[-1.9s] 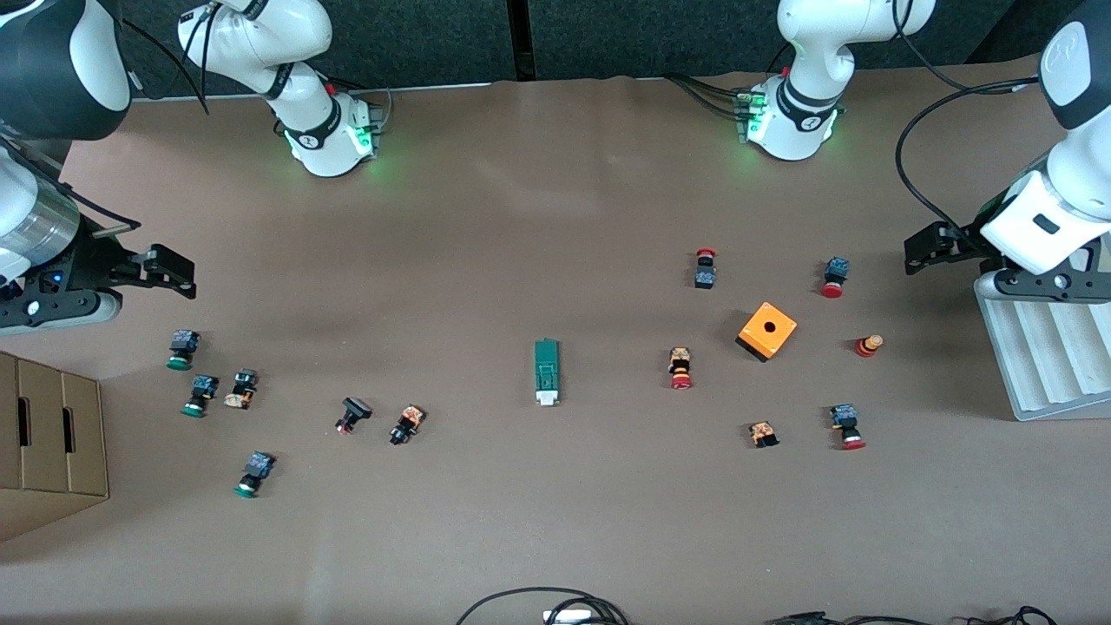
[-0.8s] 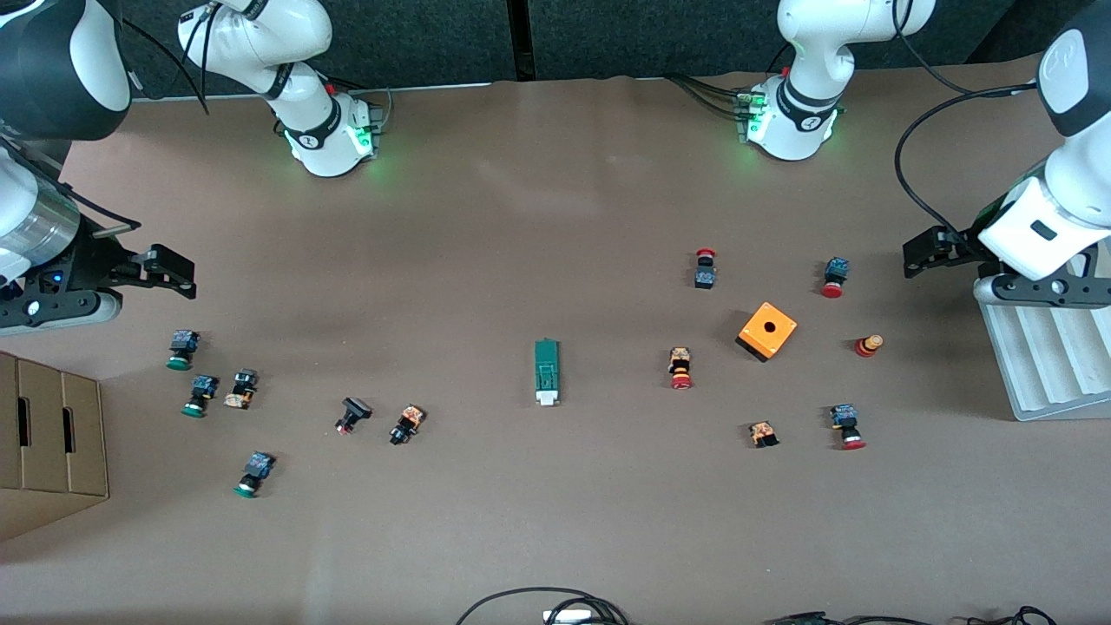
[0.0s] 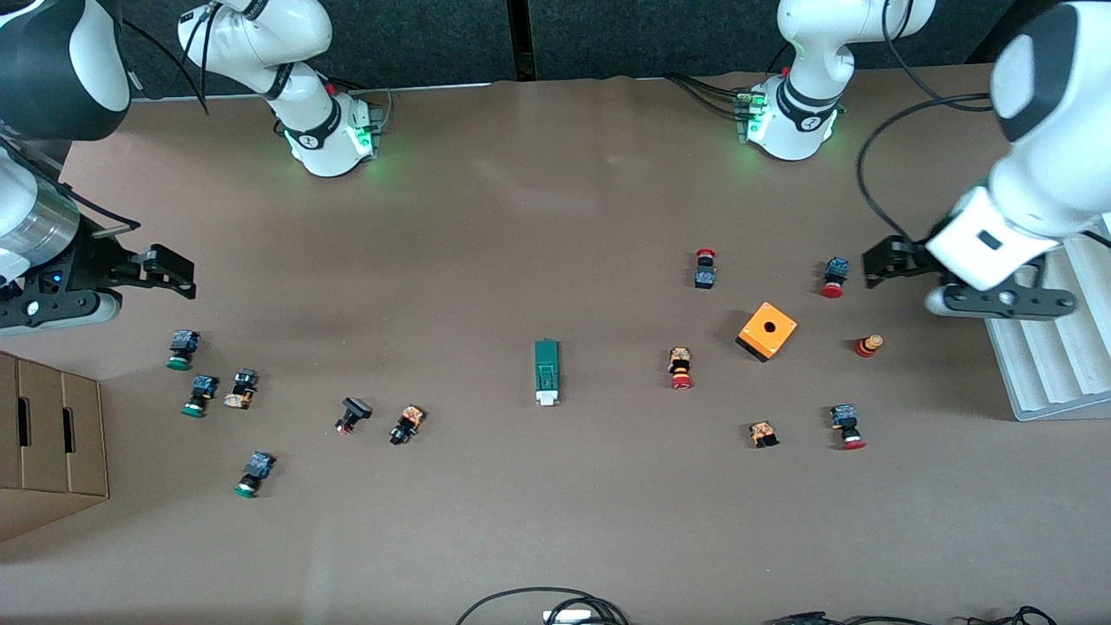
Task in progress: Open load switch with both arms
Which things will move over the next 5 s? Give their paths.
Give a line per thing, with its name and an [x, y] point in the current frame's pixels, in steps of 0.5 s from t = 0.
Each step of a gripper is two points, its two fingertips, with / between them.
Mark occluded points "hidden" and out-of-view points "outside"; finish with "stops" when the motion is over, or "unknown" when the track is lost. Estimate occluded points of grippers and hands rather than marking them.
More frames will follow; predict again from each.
robot's left gripper: [869, 283]/[937, 286] [765, 273]/[831, 268] [678, 284]/[741, 275] [613, 299]/[673, 289] [557, 301]/[612, 288] [532, 322]/[585, 312] [519, 334]/[570, 328] [515, 338]/[562, 333] [522, 345]/[566, 342] [524, 350]/[566, 347] [525, 352]/[562, 352]
robot's right gripper: [124, 304]/[192, 295] [124, 305]/[191, 295] [123, 305]/[191, 295] [124, 305]/[191, 295] [122, 305]/[189, 295] [122, 305]/[189, 295] [120, 305]/[188, 295] [120, 305]/[188, 296] [125, 315]/[190, 308] [152, 331]/[214, 321] [218, 355]/[275, 353]

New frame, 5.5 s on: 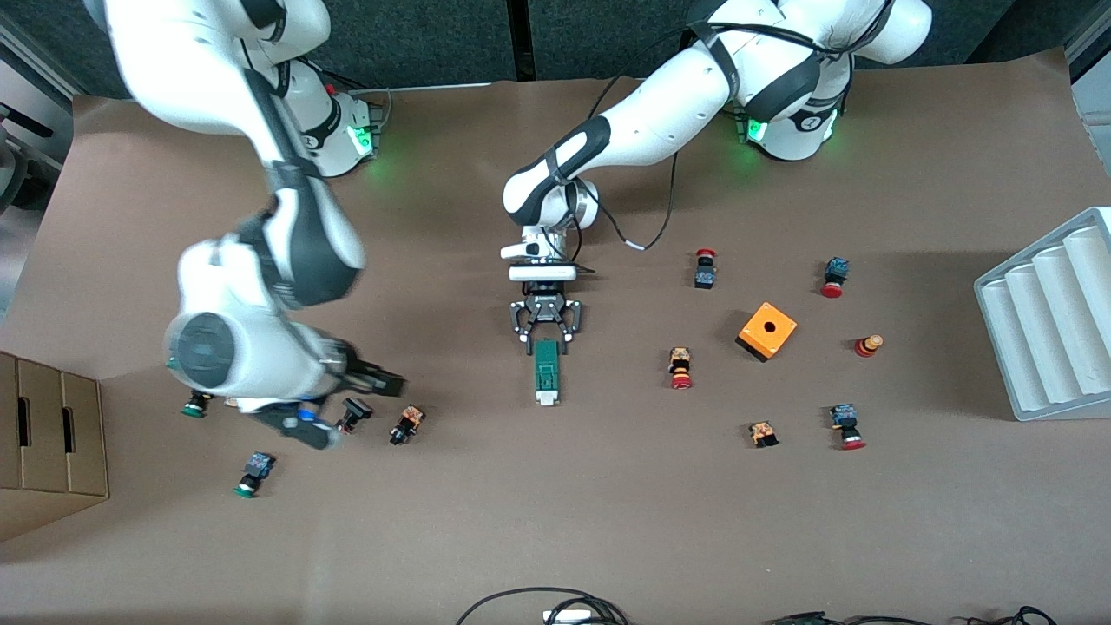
robot's right gripper: [352, 361]/[399, 383] [469, 369]/[494, 413] [516, 389]/[525, 436] [541, 380]/[545, 424] [540, 381]/[542, 422] [541, 380]/[544, 419] [549, 378]/[551, 414] stops

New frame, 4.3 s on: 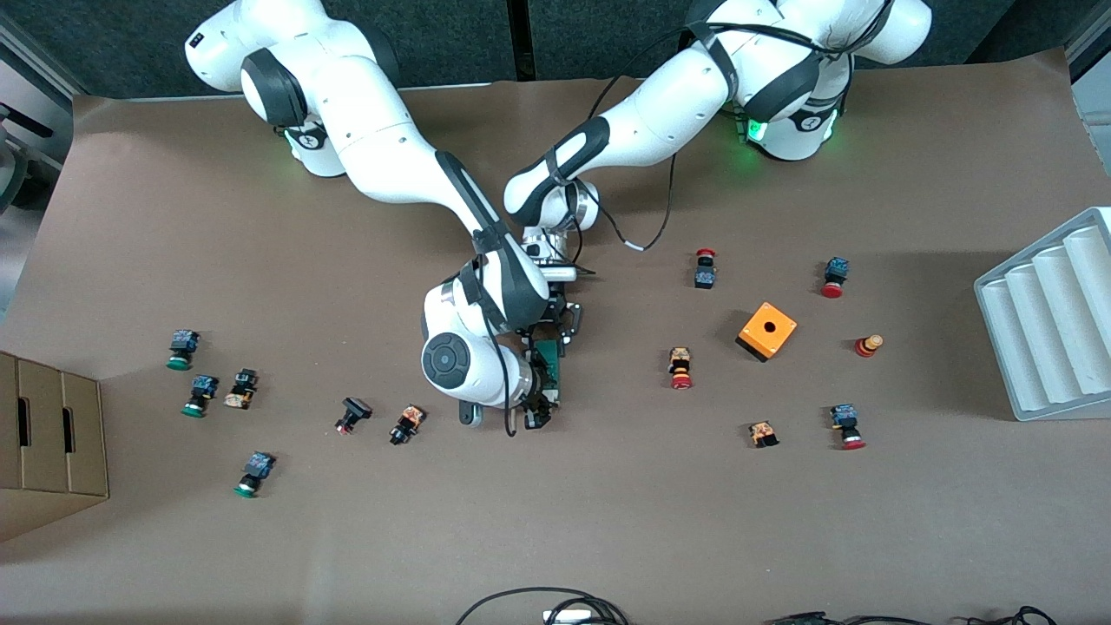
white lever of green load switch: [547, 396] [547, 396] [547, 396] [547, 396] [547, 396] [547, 396] [547, 396] [547, 391] [547, 380] [547, 371] [547, 368]
robot's right gripper: [552, 385]/[554, 406] [552, 385]/[553, 405] [551, 386]/[552, 407] [549, 385]/[550, 405] [548, 384]/[549, 404] [549, 385]/[550, 404] [549, 386]/[550, 404] [550, 383]/[551, 401] [555, 363]/[556, 381] [553, 359]/[554, 377] [549, 357]/[551, 375]

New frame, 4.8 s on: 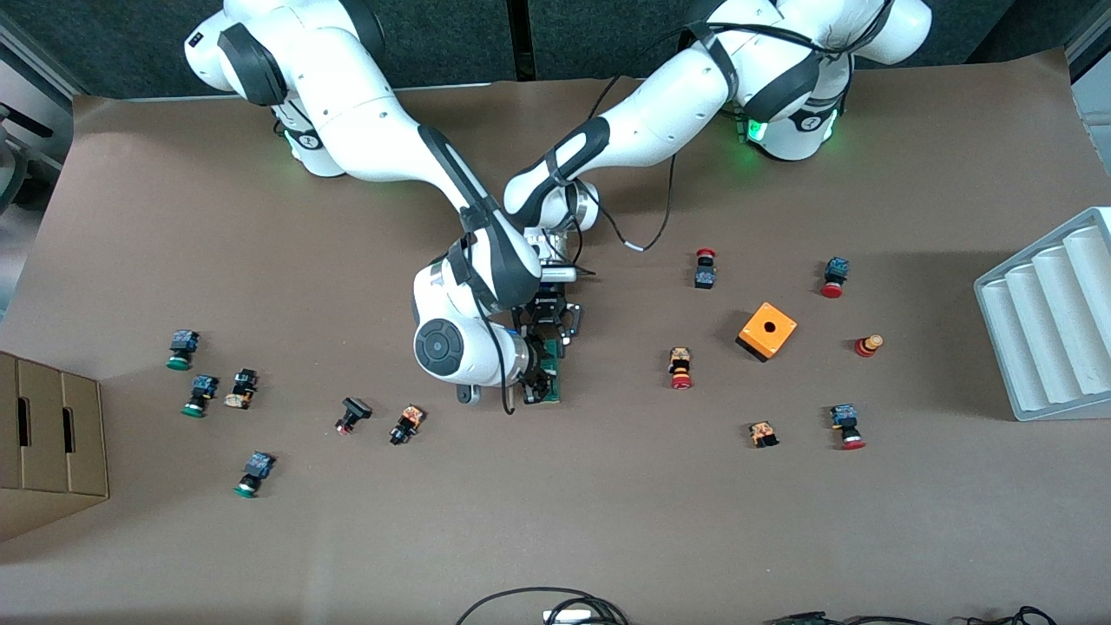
robot's left gripper: [532, 360]/[560, 359] [532, 360]/[560, 359] [532, 360]/[560, 359] [532, 360]/[560, 359] [532, 360]/[560, 360] [532, 360]/[560, 360] [532, 360]/[560, 360] [532, 360]/[560, 360] [531, 360]/[561, 360] [519, 357]/[563, 356] [514, 344]/[557, 338]
robot's right gripper: [550, 357]/[552, 375] [548, 356]/[550, 374] [547, 350]/[549, 368] [546, 347]/[548, 364] [546, 338]/[548, 354] [543, 338]/[546, 353] [544, 338]/[546, 353] [544, 338]/[547, 355] [535, 342]/[539, 373] [475, 359]/[487, 401] [353, 362]/[385, 402]

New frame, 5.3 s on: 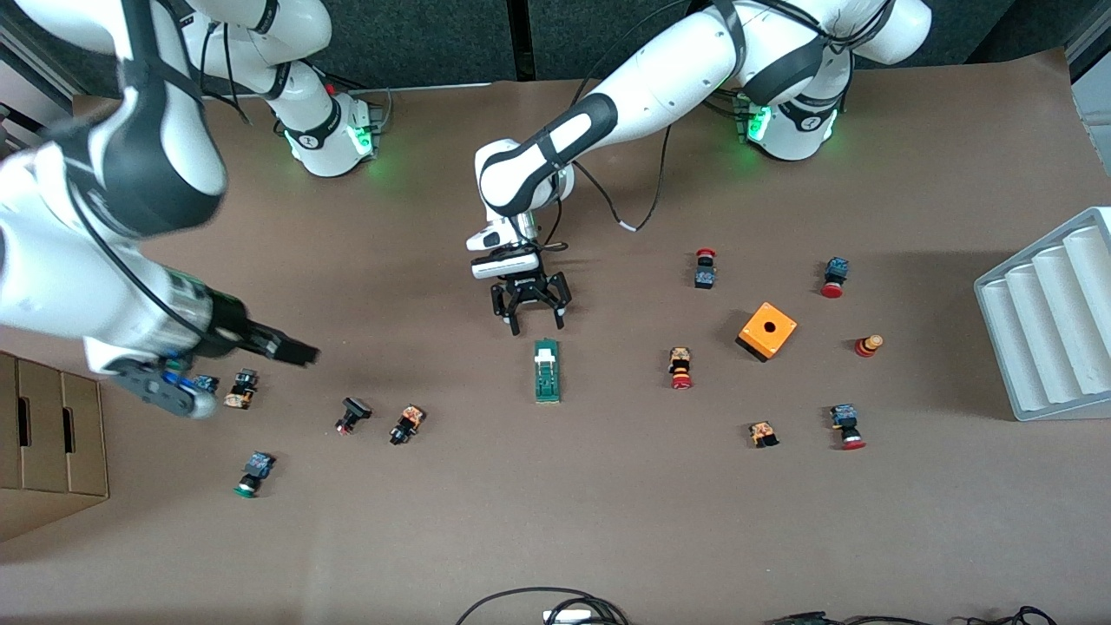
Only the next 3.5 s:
robot's left gripper: [518, 336]/[559, 330] [516, 325]/[556, 322] [530, 320]/[575, 326] [564, 314]/[618, 327] [661, 306]/[727, 320] [778, 296]/[850, 310] [872, 267]/[943, 273] [887, 262]/[956, 265]
robot's right gripper: [268, 337]/[315, 358] [113, 295]/[176, 293] [126, 281]/[187, 277] [117, 286]/[179, 282] [108, 293]/[173, 290] [117, 295]/[183, 290] stops

